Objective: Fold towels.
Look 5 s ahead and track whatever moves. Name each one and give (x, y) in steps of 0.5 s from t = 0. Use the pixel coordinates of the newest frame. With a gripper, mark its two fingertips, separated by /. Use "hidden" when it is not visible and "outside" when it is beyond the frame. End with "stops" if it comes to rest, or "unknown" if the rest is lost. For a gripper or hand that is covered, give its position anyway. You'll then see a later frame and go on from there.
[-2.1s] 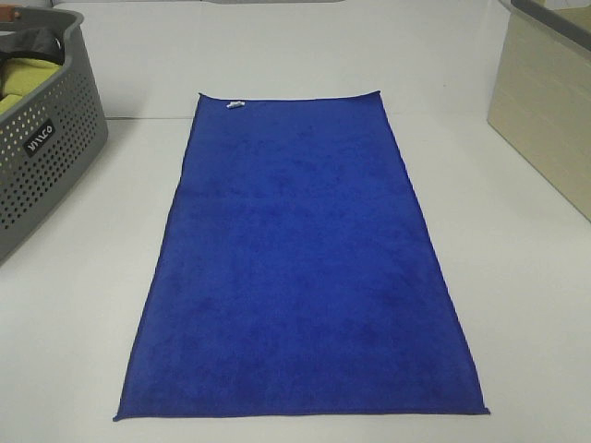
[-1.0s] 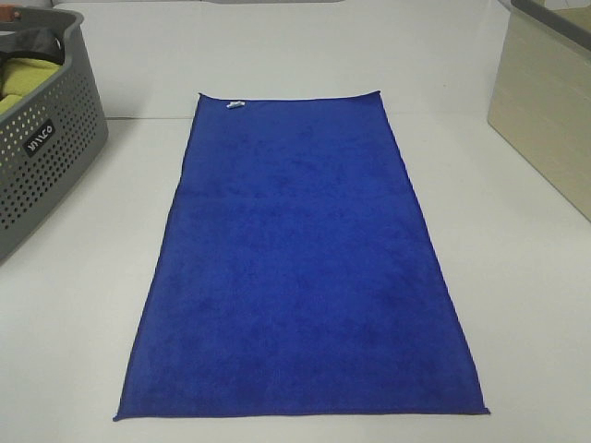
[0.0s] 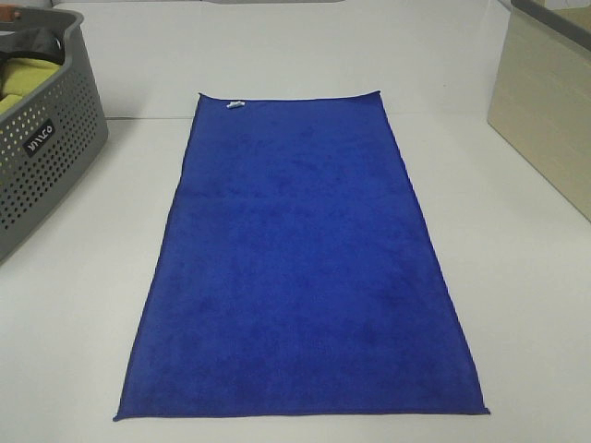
left gripper: outside outside outside outside outside outside outside (119, 320)/(73, 342) (139, 350)/(93, 370) (180, 341)/(138, 362) (169, 355)/(144, 369)
right gripper: outside outside outside outside outside outside outside (440, 337)/(503, 361) (425, 344)/(479, 374) (415, 337)/(466, 366) (427, 358)/(457, 376)

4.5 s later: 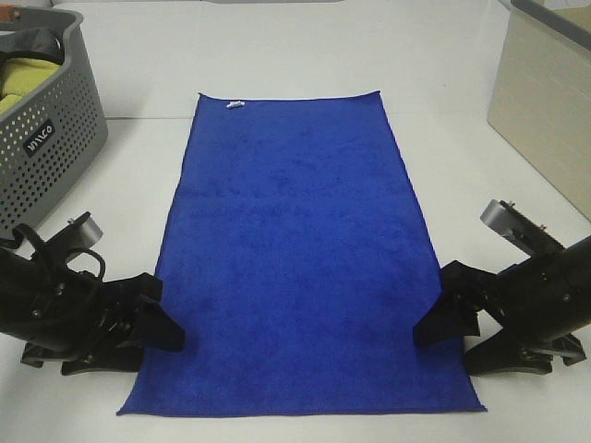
blue towel: (297, 269) (296, 275) (296, 281) (293, 285) (294, 227) (292, 193) (292, 177) (293, 163) stops
left gripper: (183, 341)/(141, 362) (168, 356)/(144, 370) (153, 371)/(147, 377) (139, 378)/(135, 384) (165, 257)/(162, 262) (177, 163)/(173, 167) (188, 125)/(184, 129) (200, 99)/(196, 104) (215, 98)/(187, 109) (214, 119)/(179, 135) (208, 145)/(170, 164)
right gripper: (415, 337)/(465, 365) (428, 359)/(457, 377) (441, 382)/(448, 388) (443, 381)/(447, 386) (411, 249)/(415, 253) (383, 148)/(387, 151) (378, 120)/(382, 123) (379, 110)/(382, 114) (363, 114)/(397, 121) (368, 120)/(410, 134) (384, 129)/(424, 150)

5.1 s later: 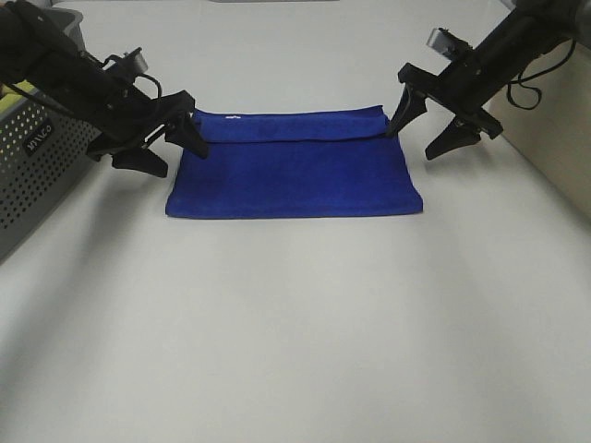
blue towel: (294, 166) (294, 166) (294, 166) (294, 169) (294, 172) (294, 176) (292, 178) (289, 181) (289, 178) stops
left gripper: (207, 152)/(167, 172) (203, 160)/(162, 178) (199, 168)/(156, 184) (197, 179)/(167, 191) (195, 191)/(179, 197) (193, 200)/(189, 203) (185, 181)/(181, 184) (178, 163)/(174, 166) (186, 160)/(181, 163) (194, 157)/(187, 161) (202, 139)/(158, 149)
right gripper: (388, 131)/(428, 154) (392, 149)/(432, 169) (395, 166)/(436, 184) (394, 174)/(422, 187) (393, 182)/(408, 190) (392, 190)/(395, 192) (393, 180)/(397, 183) (395, 171)/(399, 174) (389, 164)/(393, 167) (382, 156)/(389, 159) (368, 138)/(413, 153)

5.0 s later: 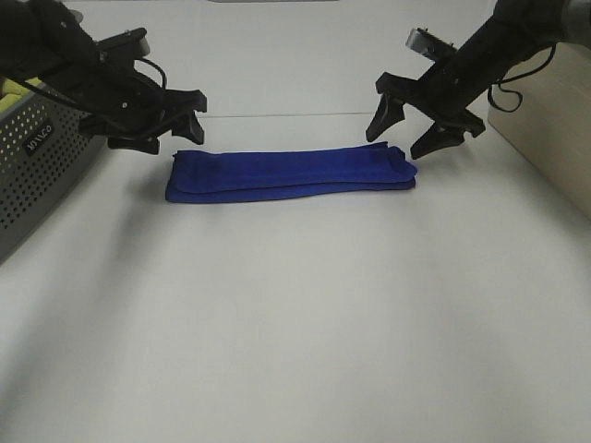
blue towel: (289, 174) (289, 174) (289, 174) (286, 174) (276, 170) (273, 164) (294, 166) (308, 167) stops
left gripper: (202, 139)/(158, 149) (199, 155)/(152, 169) (196, 171)/(147, 190) (193, 175)/(173, 185) (183, 154)/(179, 157) (205, 112)/(197, 120) (281, 105)/(258, 126) (319, 89)/(286, 120) (280, 58)/(247, 86) (260, 44)/(226, 71) (250, 41)/(213, 61)
right gripper: (368, 138)/(413, 153) (371, 131)/(416, 147) (374, 125)/(420, 141) (374, 123)/(421, 138) (374, 125)/(421, 141) (372, 129)/(419, 146) (369, 130)/(416, 150) (349, 126)/(393, 150) (297, 111)/(333, 144) (285, 117)/(312, 154) (298, 96)/(325, 134)

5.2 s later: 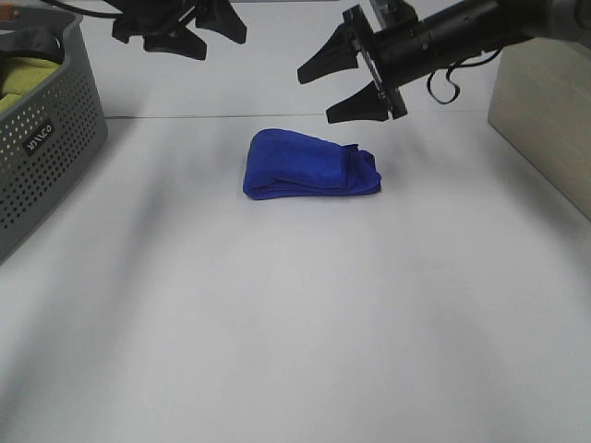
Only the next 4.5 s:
right gripper: (299, 77)/(328, 116) (336, 36)/(383, 70) outside outside outside outside outside outside outside outside

